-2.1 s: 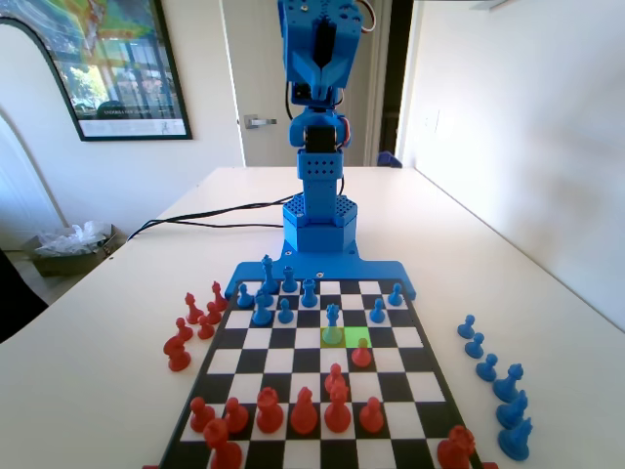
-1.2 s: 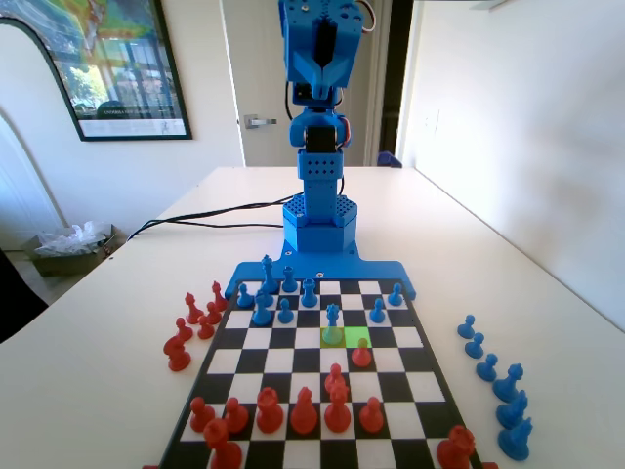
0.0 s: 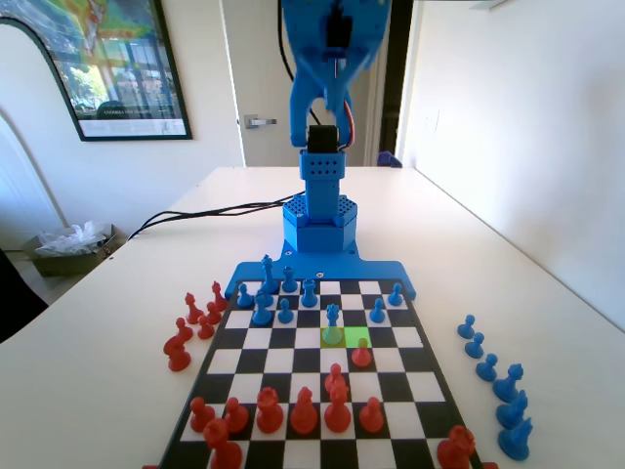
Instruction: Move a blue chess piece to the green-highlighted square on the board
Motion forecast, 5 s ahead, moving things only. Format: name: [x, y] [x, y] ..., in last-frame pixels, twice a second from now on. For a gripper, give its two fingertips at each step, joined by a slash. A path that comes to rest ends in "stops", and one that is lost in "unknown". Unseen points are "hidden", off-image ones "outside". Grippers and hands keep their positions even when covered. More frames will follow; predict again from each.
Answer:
gripper: [325, 159]/[325, 159] [312, 235]/[318, 236] [319, 300]/[330, 299] [337, 316]/[349, 315] [319, 325]/[333, 325] [322, 336]/[336, 335] [324, 340]/[337, 339] [323, 346]/[336, 346] [323, 347]/[335, 346] [323, 350]/[330, 350] [326, 336]/[332, 336]

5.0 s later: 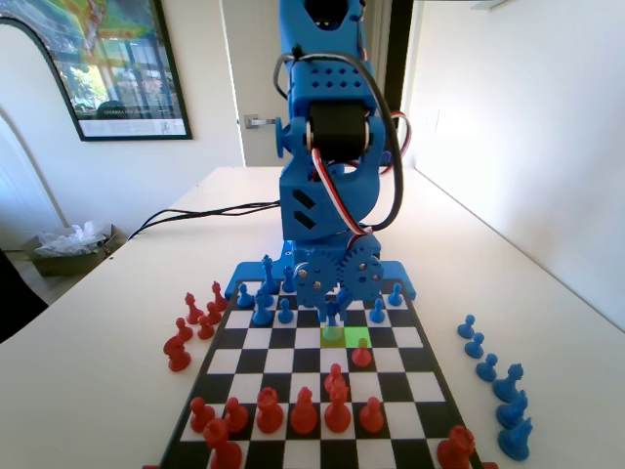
blue chess piece: [332, 323] [346, 323] [360, 322] stops
gripper: [326, 336]/[332, 336] [343, 328]/[349, 327] [357, 342]/[363, 342] [352, 348]/[358, 347] [352, 344]/[358, 343] [350, 345]/[358, 344] [349, 342]/[363, 342] [350, 326]/[361, 325] [347, 266]/[347, 266] [351, 116]/[351, 116] [333, 110]/[334, 110]

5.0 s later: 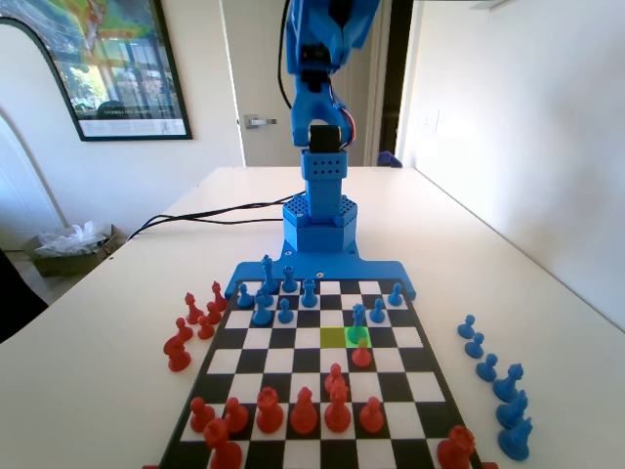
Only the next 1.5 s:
gripper: [333, 110]/[334, 110] [324, 132]/[325, 132] [314, 122]/[325, 123] [314, 122]/[327, 123]

